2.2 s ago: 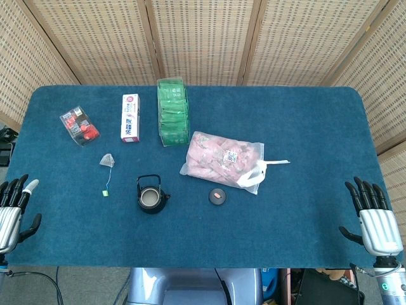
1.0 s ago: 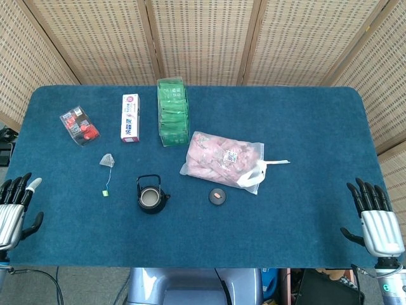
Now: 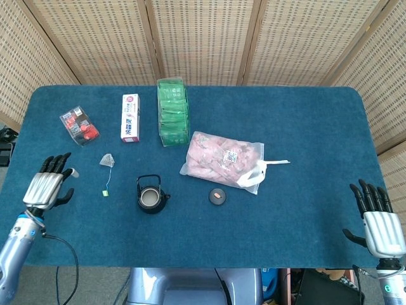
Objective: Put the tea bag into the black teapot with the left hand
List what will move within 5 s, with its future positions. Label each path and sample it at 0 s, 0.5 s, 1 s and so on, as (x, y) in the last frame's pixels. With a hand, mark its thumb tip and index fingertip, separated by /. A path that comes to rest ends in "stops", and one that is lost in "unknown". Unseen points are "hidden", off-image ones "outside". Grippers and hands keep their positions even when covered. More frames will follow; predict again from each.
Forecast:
tea bag with string and tag: (107, 161) (107, 161) (107, 161) (107, 161) (107, 161) (107, 161) (107, 161) (110, 170) (124, 184) (135, 174) (144, 178)
left robot hand: (72, 189)/(77, 175) (90, 191)/(93, 183) (99, 194)/(102, 186) (104, 195)/(106, 189) (106, 196)/(107, 192) (106, 197)/(107, 194) (106, 194)/(106, 192) (105, 185)/(105, 183) (112, 177)/(112, 175) (125, 176)/(126, 174) (132, 176)/(133, 174)
right robot hand: (344, 230)/(351, 185) (345, 230)/(354, 185) (346, 231)/(355, 186) (348, 232)/(357, 187) (349, 233)/(358, 188) stops

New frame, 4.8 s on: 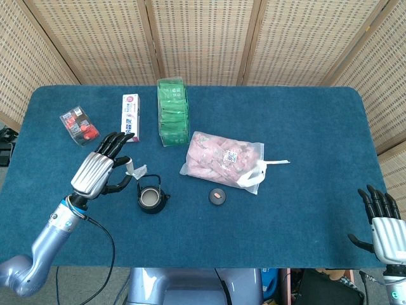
tea bag with string and tag: (140, 172) (150, 189) (149, 187) (149, 195) stops
left robot hand: (129, 176)/(131, 173) (136, 177)/(136, 174) (134, 182)/(135, 179) (129, 191)/(130, 188) (120, 196)/(121, 194) (113, 203)/(115, 200) (112, 208)/(117, 199) (109, 205)/(118, 191) (113, 204)/(125, 189) (125, 207)/(140, 194) (132, 208)/(145, 196)

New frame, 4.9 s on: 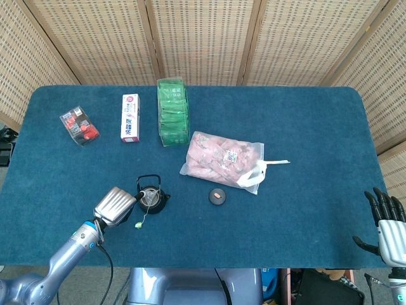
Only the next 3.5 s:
left robot hand: (132, 208)/(145, 195) (134, 211)/(147, 199) (133, 210)/(145, 198) (136, 208)/(148, 196) (136, 209)/(150, 197) (136, 208)/(148, 195) (123, 203)/(140, 186) (74, 205)/(85, 179)
right robot hand: (354, 237)/(366, 193) (353, 238)/(365, 193) (353, 237)/(365, 193) (354, 238)/(367, 193) (355, 238)/(368, 194) (355, 238)/(367, 193) (354, 236)/(366, 192) (348, 235)/(357, 191)

